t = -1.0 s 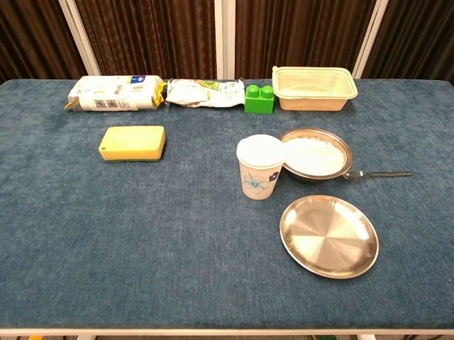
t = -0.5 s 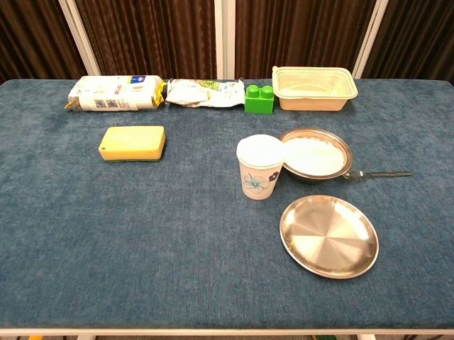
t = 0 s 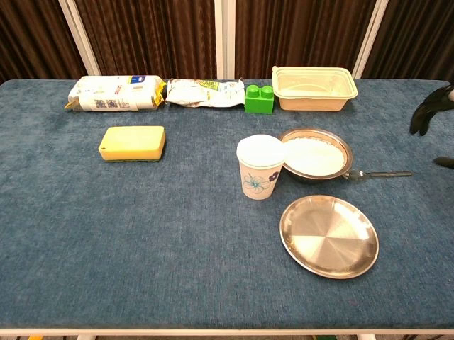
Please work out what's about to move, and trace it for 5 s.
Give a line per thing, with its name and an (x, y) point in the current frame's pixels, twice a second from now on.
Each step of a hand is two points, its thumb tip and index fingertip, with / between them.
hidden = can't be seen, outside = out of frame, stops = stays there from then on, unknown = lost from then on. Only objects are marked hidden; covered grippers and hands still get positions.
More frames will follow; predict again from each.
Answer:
clear plastic spoon: (376, 174) (376, 174) (376, 174) (376, 174) (378, 172) (378, 137) (346, 129) (323, 141) (318, 149) (327, 140) (315, 127)
five-fingered robot hand: (435, 161)/(413, 132) (398, 175)/(386, 162) (389, 177)/(379, 168) (384, 178)/(376, 170) (388, 176)/(380, 168) (390, 138)/(381, 132) (359, 127)/(349, 122) (335, 135)/(326, 131) (330, 145)/(320, 141) (340, 137)/(332, 133) (330, 126)/(322, 121)

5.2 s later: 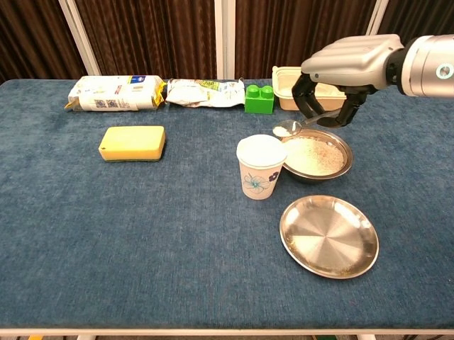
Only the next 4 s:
clear plastic spoon: (304, 123) (275, 123) (255, 120) (268, 120) (276, 115) (306, 131) (335, 197) (326, 225) (323, 229)
five-fingered robot hand: (319, 122)/(311, 117) (290, 113)/(278, 110) (267, 103)/(255, 101) (278, 106)/(267, 103) (292, 103)/(279, 98) (323, 123)/(312, 117) (349, 197)/(339, 189) (353, 212)/(331, 194) outside

